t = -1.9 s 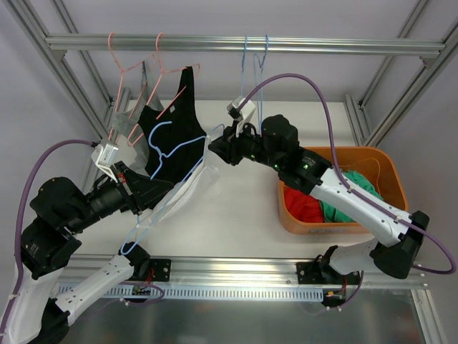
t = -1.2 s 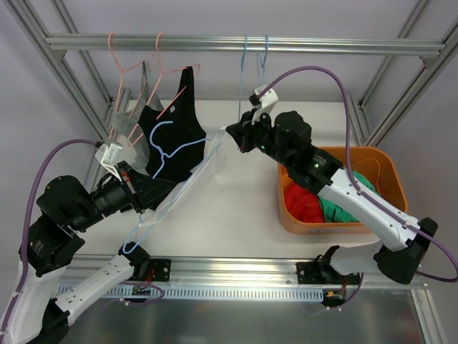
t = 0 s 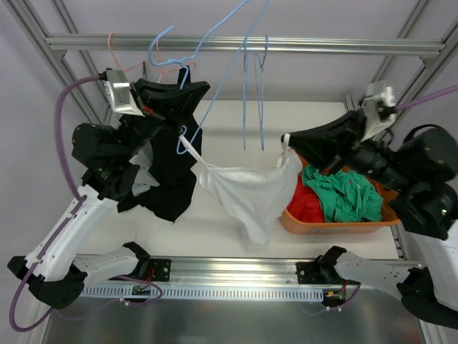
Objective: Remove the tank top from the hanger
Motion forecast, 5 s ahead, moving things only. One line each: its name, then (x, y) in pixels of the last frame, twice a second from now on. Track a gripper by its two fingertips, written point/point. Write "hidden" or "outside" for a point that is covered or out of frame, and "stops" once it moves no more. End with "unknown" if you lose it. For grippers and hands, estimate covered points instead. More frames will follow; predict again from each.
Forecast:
white tank top: (247, 192) (219, 207) (205, 217) (203, 219) (203, 219) (203, 219) (203, 219) (203, 219) (203, 219) (209, 224) (244, 192)
blue hanger: (204, 64) (181, 77) (168, 105) (183, 126) (203, 103) (219, 93) (222, 92) stops
robot's left gripper: (207, 82)/(207, 83) (187, 104)/(187, 104) (176, 113)/(177, 113) (187, 148)/(188, 148) (208, 89)/(208, 89) (222, 91)/(223, 91) (195, 99)/(224, 98) (135, 149)/(163, 147) (131, 175)/(159, 175) (134, 182)/(162, 183) (131, 182)/(160, 183)
robot's right gripper: (280, 135)/(280, 135) (225, 181)/(225, 181) (213, 205)/(225, 192) (235, 197)/(253, 179) (266, 195)/(286, 177) (268, 195)/(288, 179) (233, 209)/(249, 189) (199, 219)/(219, 202) (195, 221)/(216, 210) (214, 212)/(215, 212) (240, 181)/(240, 181)

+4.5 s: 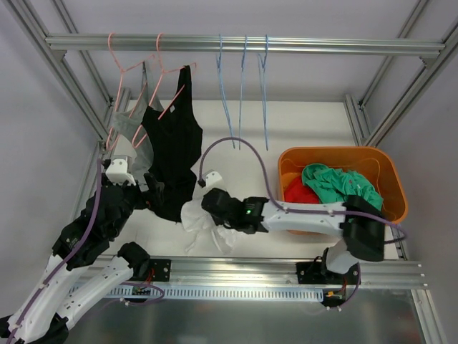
white tank top: (210, 224) (246, 190) (299, 177) (303, 189) stops
black tank top: (169, 158) (169, 158) (169, 158) (169, 158) (169, 158) (169, 158) (168, 158) (169, 158) (168, 156) (170, 173) (174, 187)
pink hanger: (164, 93) (164, 93) (164, 93) (164, 93) (164, 93) (164, 93) (161, 92) (161, 90) (156, 88) (159, 141) (162, 182)
robot's left gripper: (134, 182)/(162, 183) (131, 182)/(160, 183) (131, 183)/(159, 183) (129, 181)/(158, 181) (125, 141)/(157, 139) (137, 85)/(172, 86) (149, 86)/(161, 87) (160, 84)/(161, 84) (157, 77)/(157, 77) (154, 109)/(155, 109) (155, 196)/(155, 196)
robot's right gripper: (214, 210)/(214, 210) (244, 179)/(244, 179) (315, 160)/(315, 160) (304, 176)/(304, 176) (297, 174)/(318, 174) (309, 177)/(334, 175) (296, 187)/(318, 180) (294, 186)/(316, 179) (292, 186)/(313, 179) (275, 192)/(289, 177) (226, 185)/(236, 166)

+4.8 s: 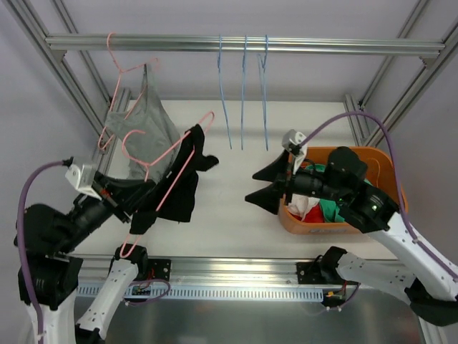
black tank top: (172, 186) (178, 189) (185, 191) (188, 199) (194, 214) (200, 222) stops
pink hanger: (161, 179) (165, 188) (169, 197) (166, 171) (158, 99) (147, 94) (150, 106) (166, 90) (188, 92) stops
gray tank top: (147, 135) (147, 136) (147, 137) (151, 141) (155, 147) stops
robot's left gripper: (154, 178)/(154, 179) (157, 205)/(157, 205) (160, 202)/(161, 202) (149, 206)/(149, 207) (157, 92)/(157, 93) (127, 112)/(128, 113) (161, 146)/(162, 146) (168, 85)/(168, 85) (191, 84)/(192, 84) (162, 98)/(189, 95) (127, 153)/(156, 149)
robot's right gripper: (245, 196)/(253, 176) (202, 166)/(208, 159) (225, 143)/(225, 143) (235, 132)/(235, 132) (256, 182)/(256, 182) (217, 209)/(223, 201) (232, 204)/(252, 183) (240, 204)/(261, 184) (241, 203)/(262, 183) (213, 223)/(228, 201) (197, 230)/(210, 210)

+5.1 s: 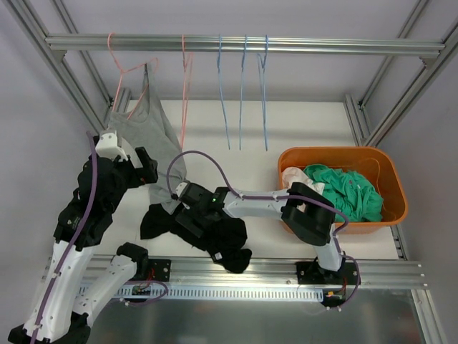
black tank top: (201, 225) (212, 229) (232, 208) (279, 174) (312, 166) (317, 176) (308, 188) (305, 191) stops
robot's left gripper: (126, 164)/(156, 161) (123, 182)/(152, 179) (119, 184)/(148, 179) (118, 184)/(147, 179) (120, 184)/(149, 179) (121, 183)/(150, 179) (117, 184)/(146, 179) (104, 161)/(135, 154) (104, 92)/(137, 84) (128, 92)/(138, 91) (133, 88)/(133, 88)
robot's right gripper: (196, 230)/(210, 210) (215, 220)/(215, 220) (229, 192)/(230, 191) (290, 149)/(291, 149) (338, 139)/(339, 139) (337, 147)/(338, 147) (297, 192)/(298, 192) (296, 168)/(316, 170) (314, 171)/(343, 171) (299, 191)/(323, 181) (295, 194)/(317, 182)

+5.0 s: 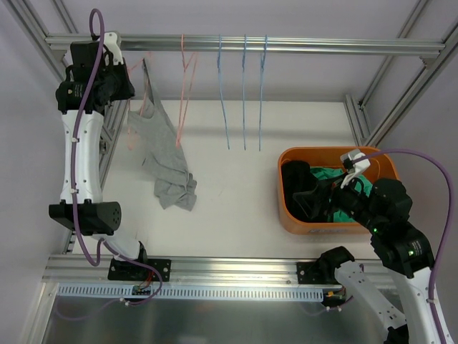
gray tank top: (162, 148) (156, 142) (162, 171) (170, 190) (178, 209) (184, 212) (199, 201) (224, 177) (231, 191) (230, 199) (211, 208)
pink hanger: (134, 89) (122, 83) (139, 147) (161, 195) (170, 224) (172, 223) (179, 207) (203, 152) (204, 177) (201, 195) (196, 168)
robot's left gripper: (132, 88)/(133, 88) (120, 78)/(121, 77) (135, 144)/(136, 144) (157, 195)/(158, 195) (176, 225)/(177, 225) (176, 217)/(176, 218) (175, 207)/(175, 207) (194, 151)/(194, 151) (193, 176)/(193, 177) (189, 203)/(189, 203) (179, 187)/(179, 188)
robot's right gripper: (295, 194)/(316, 182) (294, 194)/(315, 180) (281, 197)/(293, 177) (248, 203)/(258, 183) (210, 208)/(222, 195) (222, 191)/(222, 191) (260, 163)/(260, 163) (256, 173)/(256, 173) (301, 158)/(301, 158) (290, 159)/(290, 159) (259, 173)/(259, 173)

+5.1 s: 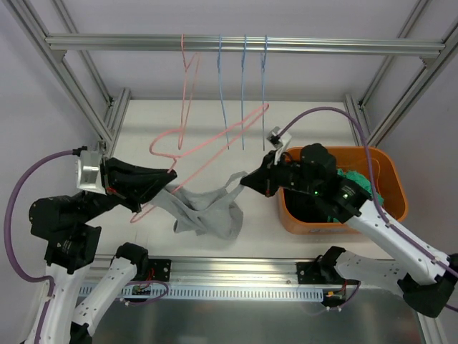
gray tank top: (204, 211) (193, 223) (197, 225) (197, 225) (197, 225) (197, 225) (197, 225) (196, 225) (202, 220) (248, 199) (313, 172)
pink hanger: (195, 156) (163, 94) (115, 134) (142, 146) (160, 89) (164, 87) (160, 92) stops
robot's left gripper: (175, 171)/(175, 171) (152, 119)/(152, 120) (115, 152)/(115, 152) (142, 140)/(143, 140) (158, 82)/(159, 82) (165, 84)/(165, 84) (134, 105)/(162, 98) (112, 162)/(140, 154) (114, 187)/(142, 180) (106, 190)/(135, 181) (109, 188)/(137, 180)
robot's right gripper: (242, 181)/(242, 181) (221, 204)/(221, 204) (210, 222)/(226, 207) (221, 213)/(239, 196) (237, 211)/(255, 194) (239, 211)/(258, 194) (212, 222)/(228, 203) (194, 233)/(203, 211) (202, 228)/(203, 228) (243, 197)/(244, 196) (349, 163)/(351, 163)

